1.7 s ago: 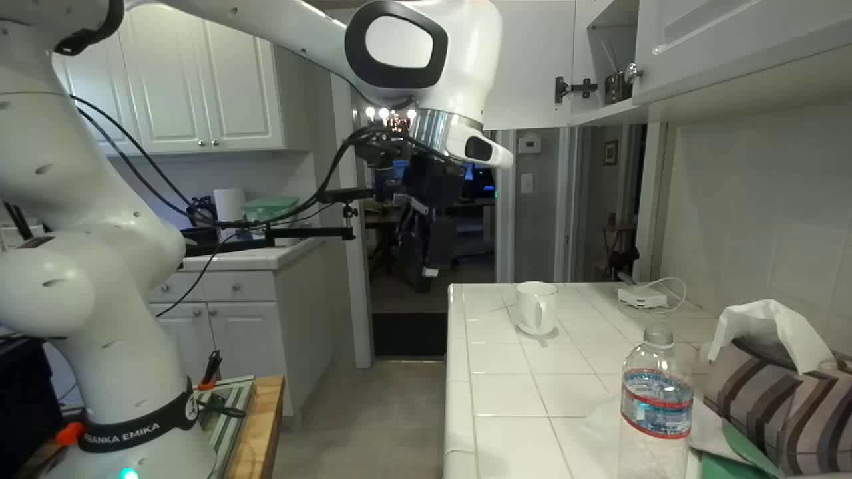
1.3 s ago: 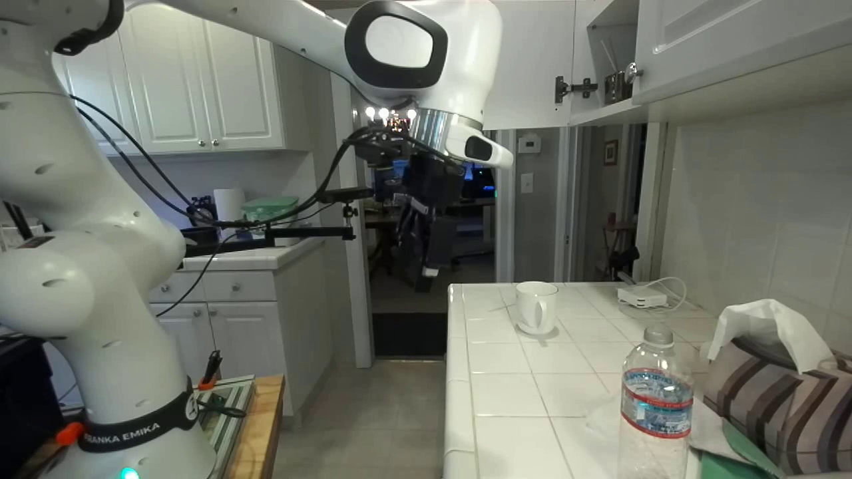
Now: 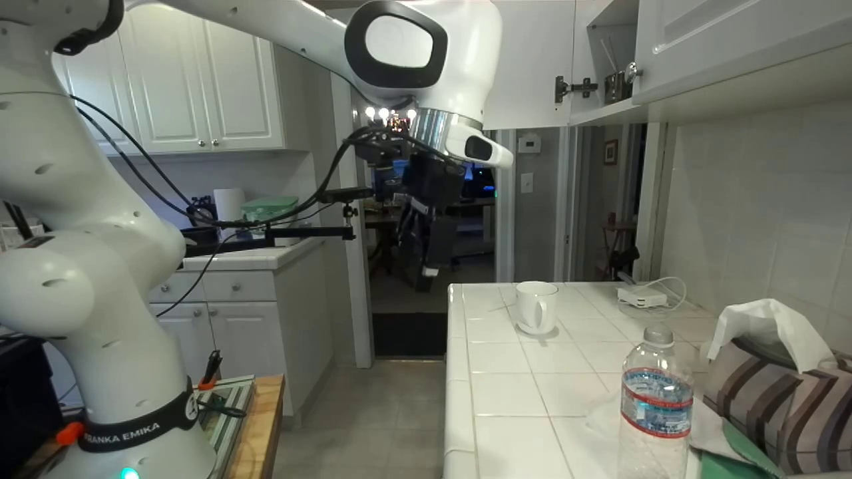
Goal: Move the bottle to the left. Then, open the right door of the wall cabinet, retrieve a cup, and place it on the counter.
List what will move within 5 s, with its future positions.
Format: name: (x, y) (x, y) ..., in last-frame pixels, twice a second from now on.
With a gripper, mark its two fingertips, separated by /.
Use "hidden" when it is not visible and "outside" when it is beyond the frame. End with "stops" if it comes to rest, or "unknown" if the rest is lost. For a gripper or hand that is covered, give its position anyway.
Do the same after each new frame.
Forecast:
clear plastic water bottle: (655, 414) (655, 414) (655, 414) (655, 414) (655, 414) (655, 414) (656, 415) (654, 415) (649, 413) (624, 401) (517, 334)
gripper: (422, 292)/(405, 270) (426, 292)/(408, 270) (519, 289)/(494, 269) (613, 317)/(586, 290) (637, 337)/(615, 306) (656, 338)/(637, 308) (665, 353)/(650, 329) (664, 353)/(656, 340) (669, 347)/(658, 331) (638, 332)/(631, 323) (521, 269)/(514, 265)

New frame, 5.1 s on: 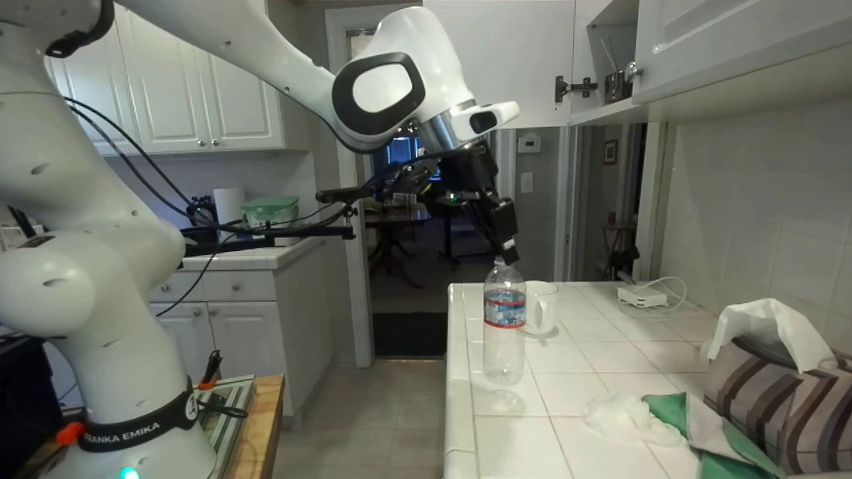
clear plastic water bottle: (503, 325) (522, 303) (543, 315) (550, 315) (558, 315) (553, 319) stops
gripper: (515, 264)/(507, 261) (526, 247)/(516, 246) (552, 260)/(542, 258) (565, 264)/(555, 260) (568, 263)/(559, 259) (574, 264)/(553, 256) (580, 247)/(549, 238) (540, 175)/(515, 172) (540, 64)/(522, 72) (563, 26)/(547, 40) (565, 11)/(553, 29)

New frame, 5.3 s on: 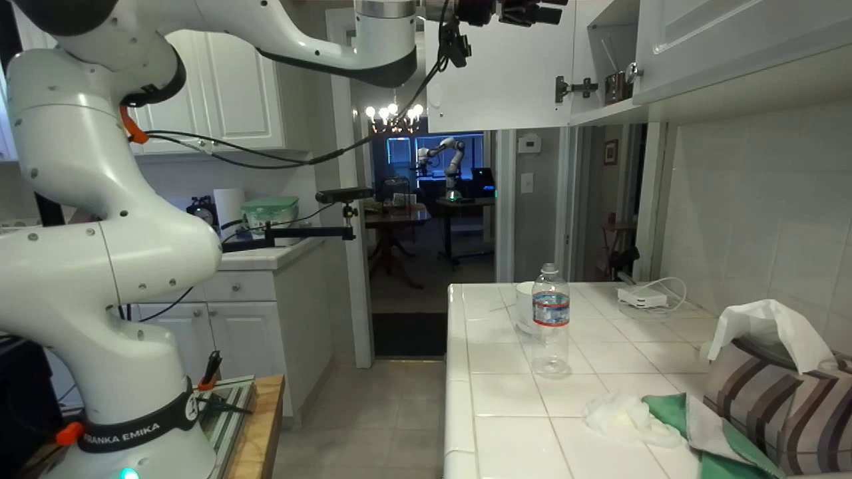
gripper: outside/(562, 15) outside outside outside outside outside outside/(637, 6) outside/(638, 3) outside outside outside

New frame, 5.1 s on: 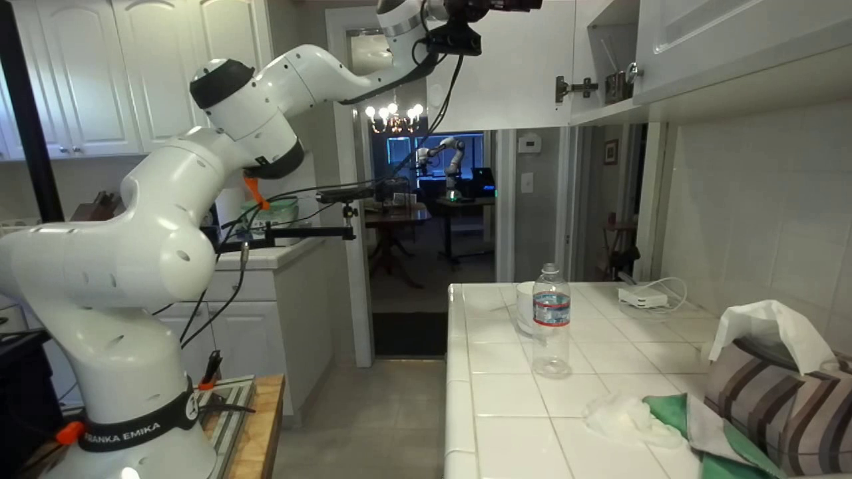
white cabinet door with silver knob: (729, 36) (729, 36) (729, 36) (729, 36) (729, 36) (729, 36) (729, 36) (729, 36) (729, 36) (719, 37) (694, 39)
gripper: outside outside outside outside outside/(633, 5) outside/(638, 11) outside/(649, 14) (617, 0)/(645, 13) outside/(645, 12) (595, 2)/(627, 13) (538, 5)/(579, 12)

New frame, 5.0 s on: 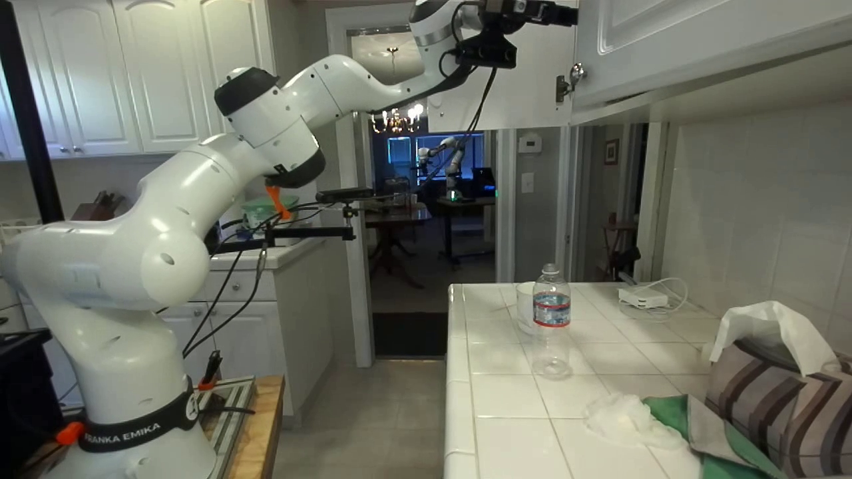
white cabinet door with silver knob: (694, 39) (647, 36) (596, 31) (604, 18) (601, 33) (602, 33) (604, 25) (607, 18) (602, 18) (595, 23) (596, 23)
gripper: (538, 5)/(579, 12) outside/(499, 2) outside (195, 15)/(273, 3) (357, 35)/(430, 29) outside outside outside outside outside outside

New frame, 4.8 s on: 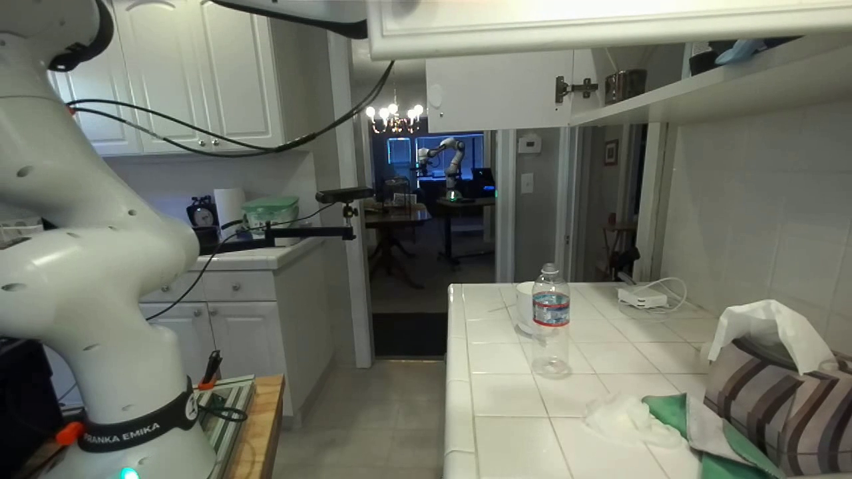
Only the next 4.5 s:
gripper: outside outside outside (670, 18)/(636, 39) outside/(668, 23) (717, 17)/(670, 45) (723, 57)/(682, 74) (716, 32)/(700, 40) (704, 21)/(701, 23) (711, 32)/(682, 46)

